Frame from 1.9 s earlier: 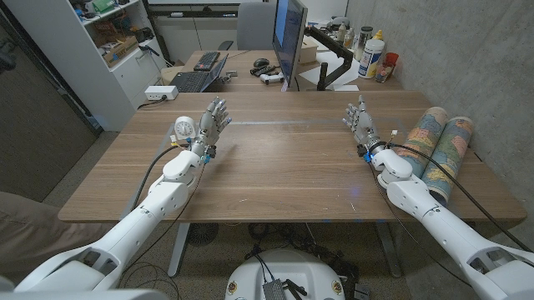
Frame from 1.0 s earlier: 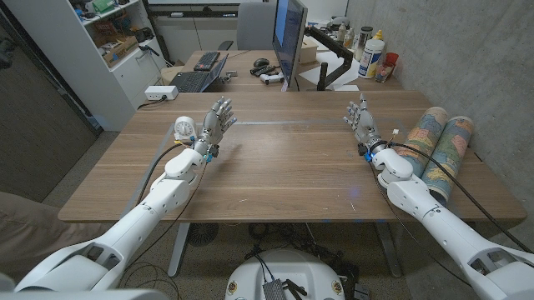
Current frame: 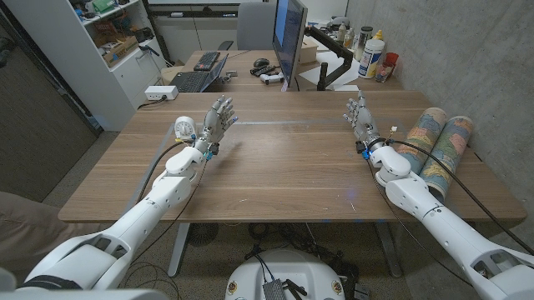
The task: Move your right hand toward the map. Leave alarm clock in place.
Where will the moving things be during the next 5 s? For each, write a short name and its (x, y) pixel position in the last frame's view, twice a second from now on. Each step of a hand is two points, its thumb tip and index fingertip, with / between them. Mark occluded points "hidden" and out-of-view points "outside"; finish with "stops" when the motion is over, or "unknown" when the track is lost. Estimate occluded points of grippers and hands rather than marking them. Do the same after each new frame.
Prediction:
left robot hand: (224, 96)/(231, 99) (224, 95)/(233, 98) (224, 92)/(234, 95) (226, 92)/(235, 94) (229, 91)/(238, 93) (231, 91)/(241, 94) (234, 91)/(244, 94) (236, 91)/(247, 94) (239, 92)/(249, 95) (241, 92)/(252, 95) (243, 92)/(254, 95)
right robot hand: (360, 92)/(350, 100) (362, 91)/(352, 100) (363, 89)/(353, 97) (362, 89)/(354, 96) (359, 91)/(354, 97) (354, 95)/(356, 101) (353, 99)/(360, 102) (353, 102)/(362, 103) (353, 105)/(364, 105) (354, 108)/(366, 106) (355, 111)/(368, 109)

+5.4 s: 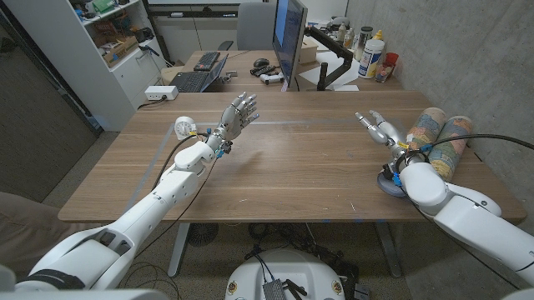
left robot hand: (244, 92)/(255, 96) (246, 94)/(256, 96) (246, 95)/(257, 97) (247, 95)/(257, 98) (248, 96)/(258, 99) (248, 97)/(259, 99) (250, 97)/(260, 100) (251, 99)/(260, 101) (252, 100)/(261, 103) stops
right robot hand: (356, 113)/(370, 111) (358, 117)/(373, 114) (359, 121)/(374, 118) (361, 126)/(376, 123) (363, 131)/(381, 127) (366, 137)/(386, 131) (367, 142)/(389, 135) (369, 146)/(392, 137) (373, 151)/(397, 140) (376, 157)/(401, 148) (375, 163)/(401, 155)

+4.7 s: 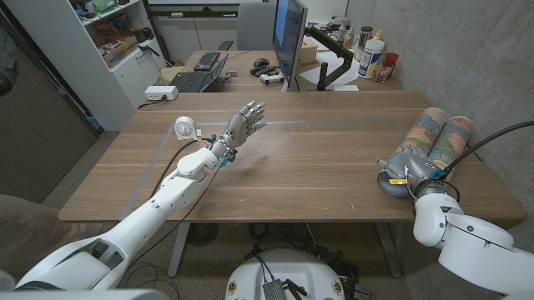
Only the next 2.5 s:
right robot hand: (376, 160)/(402, 151) (374, 166)/(401, 157) (374, 171)/(400, 161) (375, 173)/(400, 162) stops

